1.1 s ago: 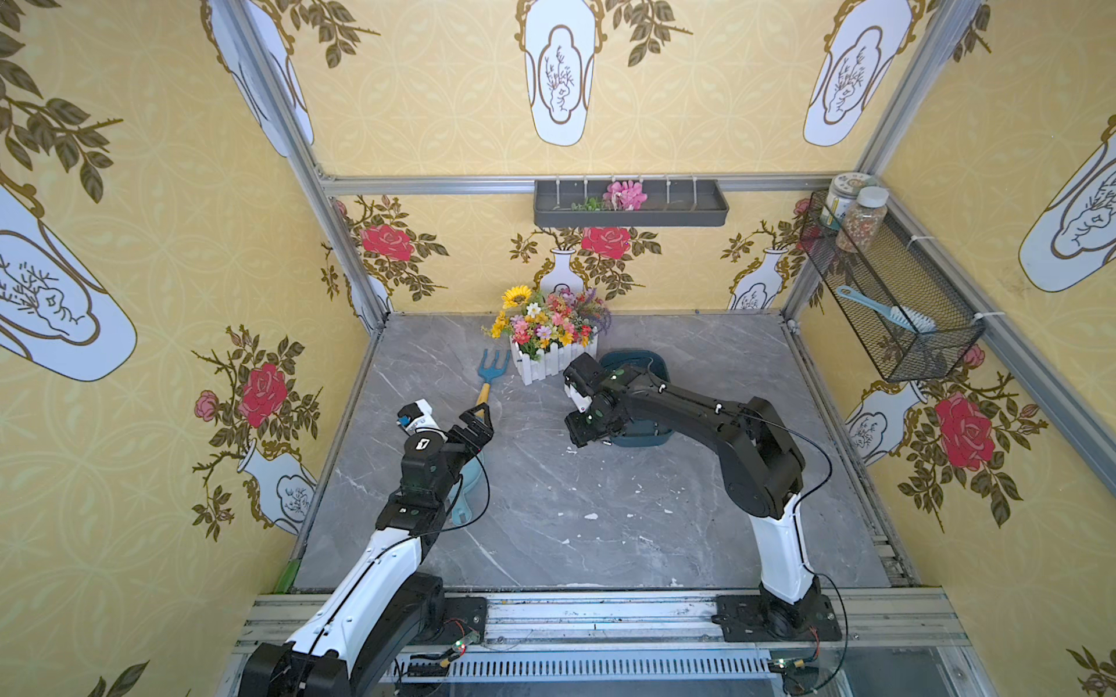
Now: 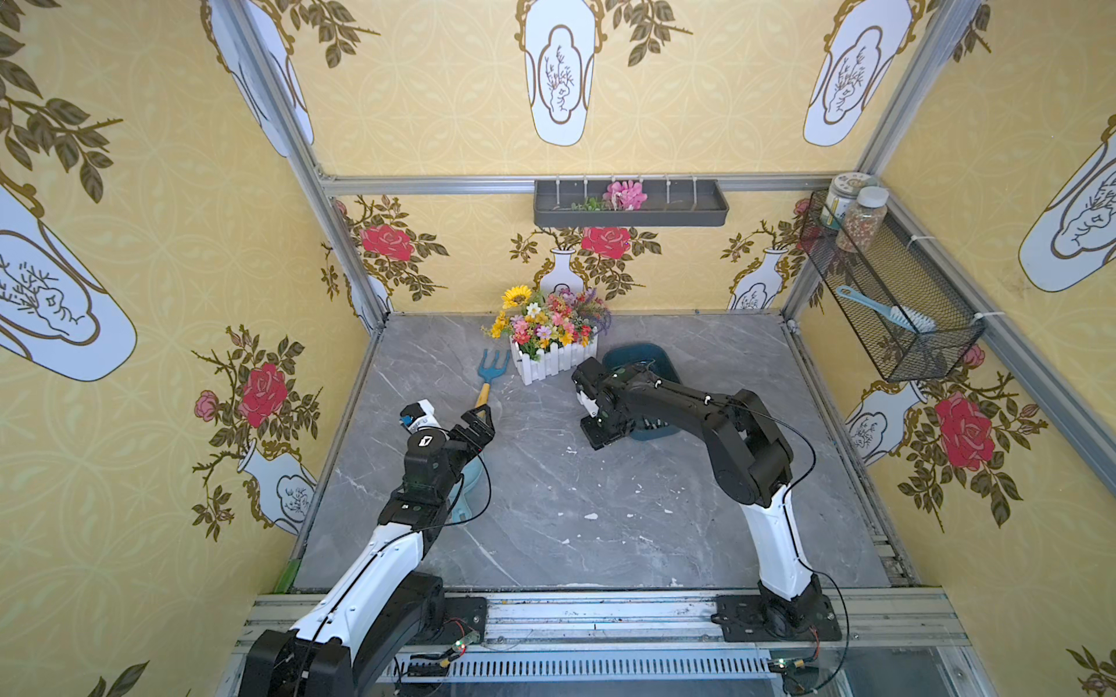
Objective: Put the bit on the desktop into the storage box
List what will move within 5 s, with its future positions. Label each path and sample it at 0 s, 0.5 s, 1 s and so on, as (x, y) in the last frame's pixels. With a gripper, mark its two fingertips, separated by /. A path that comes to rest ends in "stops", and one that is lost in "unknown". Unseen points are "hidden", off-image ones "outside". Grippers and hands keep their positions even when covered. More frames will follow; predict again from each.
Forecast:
robot's right gripper: (593, 445)/(611, 436) (595, 447)/(607, 441) (598, 445)/(601, 443) (598, 448)/(605, 445) (600, 452)/(606, 449) (603, 452)/(607, 449) (606, 420)/(610, 419) (641, 395)/(646, 393) (645, 390)/(649, 388) (646, 389)/(652, 388) (641, 384)/(661, 379)

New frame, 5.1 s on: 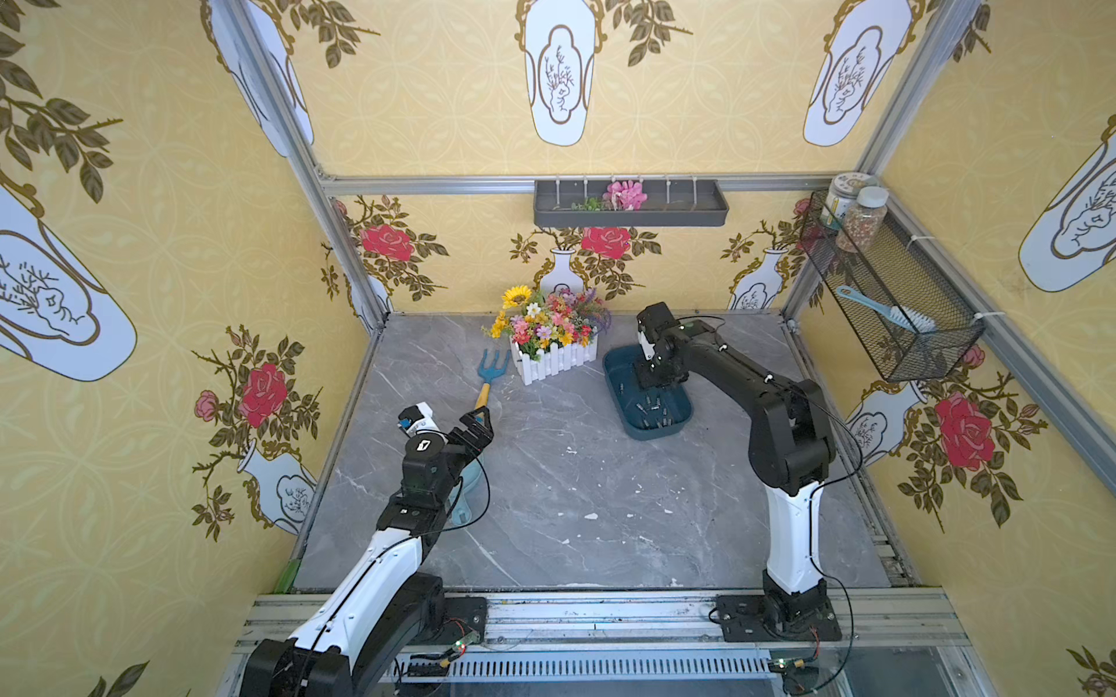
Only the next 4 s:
robot's left gripper: (459, 433)/(486, 409) (452, 431)/(481, 407) (442, 427)/(472, 404) (425, 434)/(457, 409) (413, 441)/(450, 417) (401, 440)/(440, 415) (391, 445)/(434, 422) (404, 436)/(448, 421) (408, 431)/(453, 418)
robot's right gripper: (641, 384)/(666, 378) (655, 384)/(696, 375) (693, 394)/(740, 393) (719, 412)/(767, 417) (723, 414)/(771, 420) (727, 434)/(772, 440) (729, 421)/(773, 429) stops

